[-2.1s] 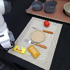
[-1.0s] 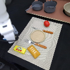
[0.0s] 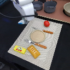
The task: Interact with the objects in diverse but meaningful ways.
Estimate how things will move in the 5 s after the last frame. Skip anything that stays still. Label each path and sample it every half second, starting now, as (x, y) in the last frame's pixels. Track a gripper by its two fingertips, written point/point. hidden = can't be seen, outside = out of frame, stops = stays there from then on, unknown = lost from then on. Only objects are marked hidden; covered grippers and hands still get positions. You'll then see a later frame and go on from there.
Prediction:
white and blue toy fish: (24, 22) (30, 25) (35, 28) (38, 31) (38, 34) (38, 35) (38, 36) (38, 37) stops
gripper: (26, 20)/(24, 18) (32, 24)/(30, 22) (37, 27)/(37, 24) (38, 31)/(37, 28) (37, 34)/(37, 31) (38, 36)/(38, 33) (39, 38)/(38, 31) (42, 35)/(43, 27) (45, 26)/(49, 19) (48, 22)/(52, 16) (47, 20)/(54, 14)

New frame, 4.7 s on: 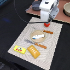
red toy tomato: (47, 24) (47, 24) (47, 24) (47, 24) (47, 24) (48, 24) (49, 23) (50, 19) (51, 10) (50, 2) (48, 1)
gripper: (48, 21)/(53, 15) (47, 19)/(54, 14) (46, 21)/(53, 16) (44, 24)/(50, 20) (43, 25)/(49, 21) (44, 25)/(50, 22) (46, 25)/(50, 23) (48, 20)/(53, 19) (48, 9)/(55, 8) (47, 2)/(54, 1) (45, 3)/(51, 2)

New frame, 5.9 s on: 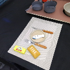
red toy tomato: (44, 0) hidden hidden hidden (38, 1) (35, 4) (35, 4) (35, 4) hidden hidden hidden
gripper: outside outside outside outside (37, 0)/outside (36, 1)/outside (36, 1)/outside (36, 4)/(41, 1) (34, 9)/(40, 6) (31, 16)/(37, 12) (28, 24)/(35, 18)

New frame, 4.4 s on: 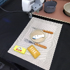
gripper: (32, 15)/(38, 11) (29, 22)/(35, 17) (30, 30)/(37, 23) (31, 37)/(39, 30) (31, 44)/(40, 37) (30, 48)/(38, 40) (30, 50)/(38, 43) (30, 53)/(38, 46) (30, 54)/(38, 47) (28, 56)/(37, 48) (28, 56)/(37, 49)

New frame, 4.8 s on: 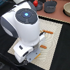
golden toy bread loaf: (34, 52) (34, 52) (34, 52) (33, 52) (33, 53) (38, 51) hidden hidden hidden (41, 27) (41, 25)
gripper: (28, 56)/(37, 49) (28, 56)/(37, 49) (28, 56)/(37, 49) (29, 56)/(36, 50) (30, 55)/(36, 50) (35, 52)/(41, 47) (39, 44)/(44, 39) (41, 36)/(46, 32) (43, 31)/(47, 27) (43, 29)/(46, 25) (43, 27)/(45, 23)

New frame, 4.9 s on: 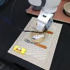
golden toy bread loaf: (41, 26) (42, 23) (43, 22) (43, 22) stops
gripper: (43, 27)/(45, 23) (43, 25)/(45, 21) (44, 23)/(45, 19) (44, 23)/(45, 19) (45, 22)/(47, 16) (47, 13)/(49, 8) (47, 4)/outside (46, 1)/outside (45, 2)/outside (44, 4)/(49, 0) (44, 7)/(49, 3)

